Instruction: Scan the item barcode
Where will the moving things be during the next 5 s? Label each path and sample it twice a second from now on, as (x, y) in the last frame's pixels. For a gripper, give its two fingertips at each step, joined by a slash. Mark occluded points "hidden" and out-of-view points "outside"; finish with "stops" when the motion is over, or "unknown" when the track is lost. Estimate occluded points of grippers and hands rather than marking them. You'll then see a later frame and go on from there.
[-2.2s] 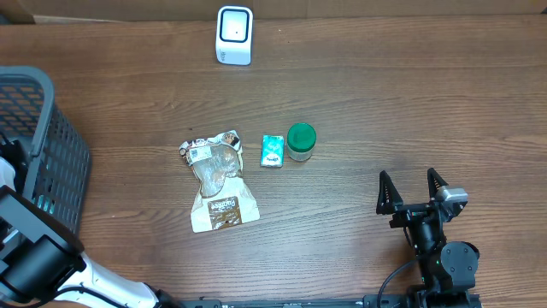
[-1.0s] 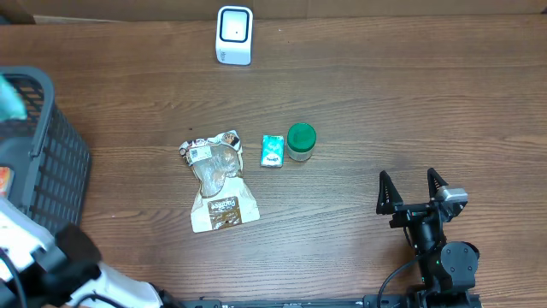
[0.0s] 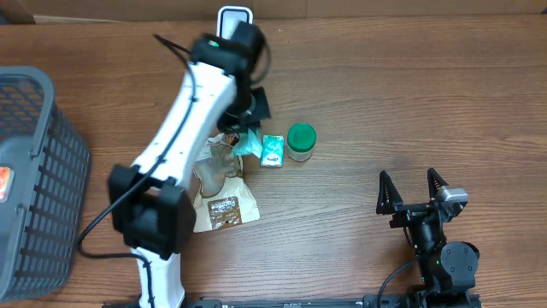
teal snack packet: (247, 139) (249, 146) (250, 153) (249, 154) (247, 155) (246, 155) (245, 155) (248, 154) (248, 151) stops
beige and brown pouch: (219, 181) (217, 183) (216, 185) (214, 186) (212, 187) (209, 188) stops
robot's left gripper: (251, 130)/(252, 130) (252, 142)/(254, 141) (247, 149)/(264, 145) (250, 133)/(252, 132) (254, 145)/(254, 145) (251, 138)/(251, 138) (247, 146)/(247, 146) (254, 162)/(254, 162) (255, 145)/(255, 145) (233, 72)/(233, 72) (36, 65)/(36, 65)

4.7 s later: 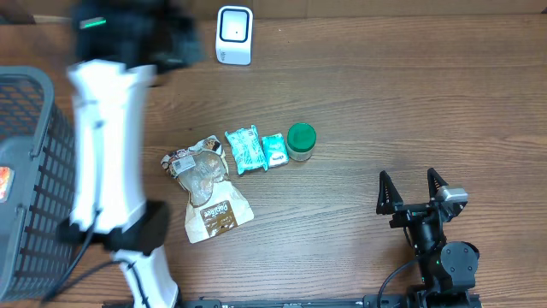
robot's left gripper: (168, 53)/(168, 53) (9, 96)/(9, 96) outside outside outside outside/(5, 170) (0, 194)/(19, 184) (9, 191)/(10, 191) outside (18, 103)/(19, 103) (169, 123)/(170, 123)

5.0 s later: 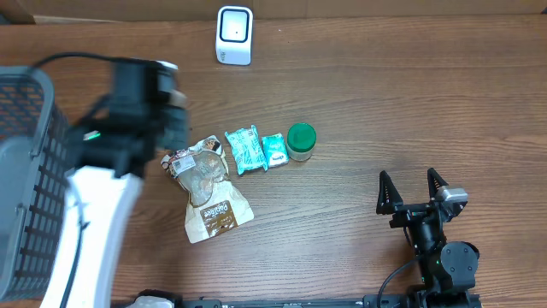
robot's left gripper: (169, 123)/(170, 123) (278, 175)/(278, 175) (335, 163)/(335, 163) (334, 154)/(335, 154) (337, 154)/(359, 147) (337, 130)/(379, 132) (227, 91)/(275, 95) (128, 109)/(173, 92) (114, 111)/(158, 93) stops
robot's right gripper: (382, 178)/(425, 173) (382, 178)/(425, 173) (382, 178)/(425, 173) (382, 178)/(425, 173) (382, 178)/(425, 173) (382, 178)/(425, 173) (382, 178)/(425, 173) (382, 178)/(425, 173) (376, 181)/(415, 174) (370, 158)/(409, 150) (342, 135)/(372, 134)

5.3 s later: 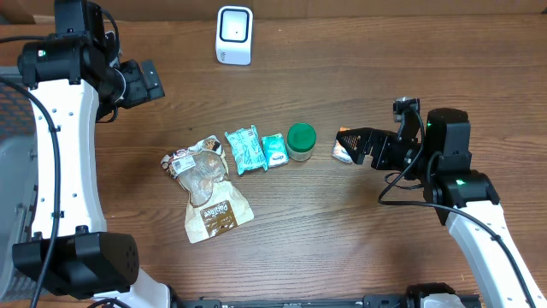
robot's right gripper: (339, 140)/(368, 141) (344, 133)/(372, 133) (349, 130)/(371, 134) (349, 133)/(371, 140) (357, 148)/(372, 155) (357, 133)/(373, 140) (355, 137)/(371, 144) (345, 147)/(357, 153) (341, 150)/(352, 155) (340, 141)/(352, 144) (342, 147)/(346, 148)

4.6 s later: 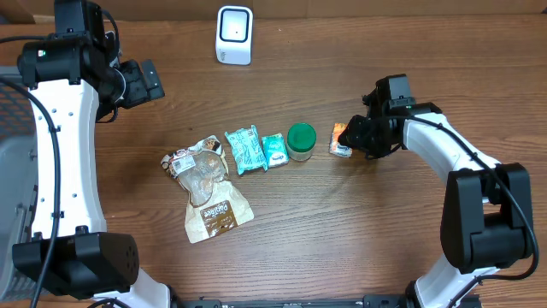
small orange packet: (342, 140) (343, 143) (339, 130) (323, 102) (300, 86) (277, 69) (253, 22) hidden hidden (233, 16) (227, 16)
robot's right gripper: (341, 141)/(352, 144) (344, 147)/(344, 147) (347, 131)/(347, 131) (314, 132)/(314, 132) (297, 142)/(297, 142) (285, 127)/(285, 127) (260, 24)/(260, 24) outside (246, 19)/(246, 19) (244, 20)/(245, 20) (236, 30)/(236, 30)

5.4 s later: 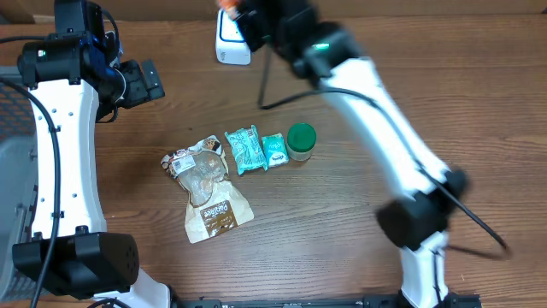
small orange packet: (230, 3) (356, 38) (396, 104) (404, 132) (414, 137) stops
jar with green lid: (301, 141) (301, 141) (301, 141) (301, 141) (301, 141) (301, 141) (301, 141) (303, 141) (315, 140) (332, 139) (334, 139)
robot's right gripper: (254, 12)/(254, 12) (378, 74)/(378, 74) (402, 122)/(402, 122) (403, 141)/(403, 141) (411, 140)/(423, 147) (399, 107)/(421, 117) (283, 103)/(303, 101) (256, 139)/(273, 138) (277, 139)/(295, 138) (300, 134)/(318, 136) (279, 152)/(294, 151)

